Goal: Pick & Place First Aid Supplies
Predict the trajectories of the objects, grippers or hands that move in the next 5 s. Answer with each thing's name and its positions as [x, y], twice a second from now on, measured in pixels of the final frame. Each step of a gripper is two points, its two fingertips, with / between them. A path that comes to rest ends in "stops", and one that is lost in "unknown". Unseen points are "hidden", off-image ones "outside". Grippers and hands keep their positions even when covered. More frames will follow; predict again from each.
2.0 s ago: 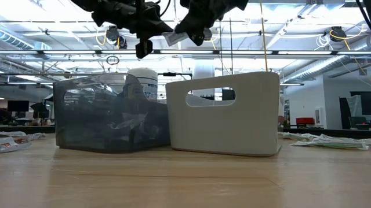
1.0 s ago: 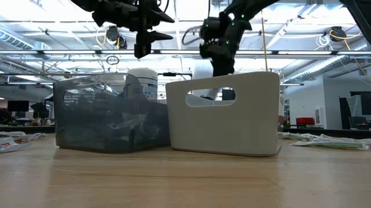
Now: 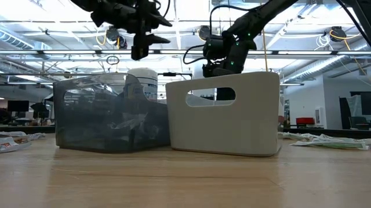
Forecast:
translucent gray bin: [113, 114] [113, 114] [113, 114] [113, 114] [111, 100] [106, 99] [103, 109] [101, 116] stops
beige bin with handles: [224, 114] [224, 114] [224, 114] [224, 114] [224, 114] [226, 114] [234, 114] [246, 114] stops
small white packet: hidden hidden hidden hidden hidden hidden hidden [125, 80] [141, 63] [155, 54] [167, 50]
robot's left gripper: [170, 41]/[171, 26] [139, 75]/[143, 64] [103, 96]/[106, 95] [111, 115]/[119, 115] [116, 133]/[125, 134] [117, 135]/[121, 136] [123, 122]/[123, 122] [125, 82]/[125, 82] [140, 65]/[140, 65] [155, 56]/[155, 56] [168, 48]/[168, 48]
robot's right gripper: [219, 106]/[222, 107] [211, 103]/[214, 105] [191, 93]/[194, 95] [190, 86]/[194, 89] [191, 68]/[193, 70] [191, 66]/[192, 68] [188, 63]/[190, 65] [186, 61]/[189, 64] [178, 50]/[181, 57] [170, 38]/[175, 49] [170, 38]/[175, 50]

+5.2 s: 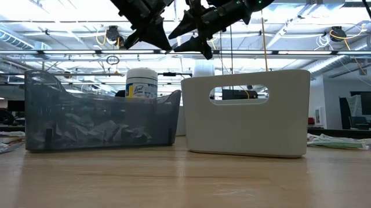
translucent gray bin: [101, 116] [101, 116] [101, 116] [101, 116] [101, 116] [101, 116] [115, 116] [129, 115] stops
beige bin with handles: [246, 114] [246, 114] [246, 114] [246, 114] [246, 114] [246, 114] [253, 114] [260, 114] stops
small white packet: [172, 48] [187, 65] [203, 82] [219, 99] hidden hidden hidden hidden hidden hidden hidden
robot's left gripper: [171, 49]/[171, 49] [171, 49]/[173, 47] [155, 60]/[163, 51] [154, 60]/[162, 51] [123, 72]/[133, 63] [51, 89]/[52, 85] [35, 105]/[38, 96] [38, 100]/[43, 87] outside outside outside
robot's right gripper: [170, 39]/[176, 50] [174, 43]/[174, 43] [206, 76]/[206, 76] [216, 96]/[216, 96] [219, 99]/[220, 99] [218, 99]/[219, 99] [218, 99]/[219, 99] [218, 98]/[219, 99] [216, 98]/[217, 98] stops

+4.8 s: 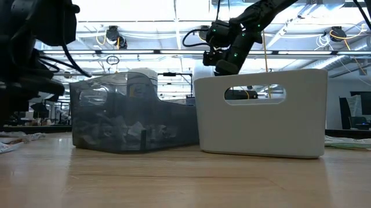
long white wrapped packet: [8, 135] [6, 137] [17, 125] [42, 100] [84, 73] [135, 46] [159, 36] [165, 36] [189, 47] [227, 68] [245, 84]
robot's left gripper: outside outside outside [44, 103]/[44, 103] [78, 73]/[78, 73] [137, 44]/[137, 44] [163, 32]/[163, 32] [162, 33]/[162, 33] [155, 43]/[156, 35] [141, 59]/[143, 50] [140, 58]/[144, 49]
robot's right gripper: [215, 97]/[215, 97] [215, 98]/[215, 97] [215, 98]/[215, 97] [214, 97]/[214, 97] [196, 84]/[197, 88] [174, 34]/[173, 42] [169, 25]/[169, 33] [169, 28]/[169, 29] [203, 36]/[203, 36] [239, 48]/[239, 48] [252, 73]/[252, 73]

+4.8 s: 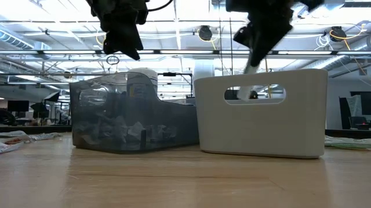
long white wrapped packet: [248, 79] [242, 91] hidden hidden hidden hidden hidden hidden hidden hidden hidden
long white wrapped packet: hidden hidden hidden hidden hidden hidden hidden hidden hidden [142, 8] [162, 5]
robot's left gripper: [141, 59]/[144, 50] [138, 59]/[141, 49] [128, 61]/[131, 51] [113, 75]/[113, 70] [103, 111]/[100, 109] [101, 130]/[98, 130] [99, 137]/[95, 138] [98, 129]/[98, 129] [111, 66]/[111, 66] [131, 30]/[131, 30] [170, 20]/[170, 20]
robot's right gripper: [252, 64]/[252, 64] [250, 75]/[249, 76] [259, 67]/[245, 74] [254, 64]/[240, 72] [251, 63]/[239, 71] [237, 55]/[227, 64] [231, 53]/[222, 61] [228, 55]/[220, 62] [198, 38]/[196, 48] [171, 9]/[173, 23] [168, 2]/[170, 17]

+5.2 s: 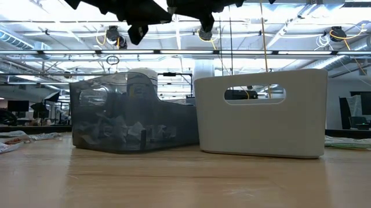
long white wrapped packet: [172, 3] [214, 9] [243, 59] [256, 102] hidden hidden hidden hidden hidden hidden hidden
long white wrapped packet: [10, 139] [10, 139] [10, 139] [10, 139] [10, 139] [10, 139] [10, 139] [10, 139] [12, 134] [47, 85] [86, 49]
robot's left gripper: [172, 18]/[172, 18] [158, 40]/[159, 29] [156, 45]/[156, 33] [140, 54]/[140, 42] [50, 91]/[48, 82] [29, 100]/[22, 97] outside outside outside [26, 106]/[25, 106] [91, 33]/[91, 33]
robot's right gripper: [169, 5]/[170, 12] [209, 22]/[209, 22] [244, 59]/[244, 59] [261, 96]/[256, 96] [260, 90]/[240, 90] [260, 91]/[239, 90] [258, 90]/[237, 89] [256, 88]/[235, 87] [248, 82]/[228, 81] [233, 68]/[218, 71] [221, 47]/[211, 56]

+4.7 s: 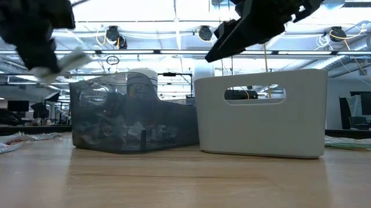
long white wrapped packet: [61, 65] [103, 37] [146, 10] [170, 3] [188, 9] [236, 42] hidden hidden hidden hidden hidden
robot's left gripper: [61, 73]/[61, 73] [104, 17]/[104, 17] [149, 1]/[149, 1] outside outside [167, 12]/outside [167, 12]/outside [166, 14]/[167, 2] [166, 21]/outside [167, 23]/outside [166, 24]/outside
robot's right gripper: [223, 55]/[211, 61] [214, 35]/[208, 47] outside outside outside [241, 42]/[241, 42] [256, 85]/[256, 85] [269, 104]/[260, 104] [246, 68]/[230, 71] [212, 13]/[207, 31] [262, 32]/[267, 51]

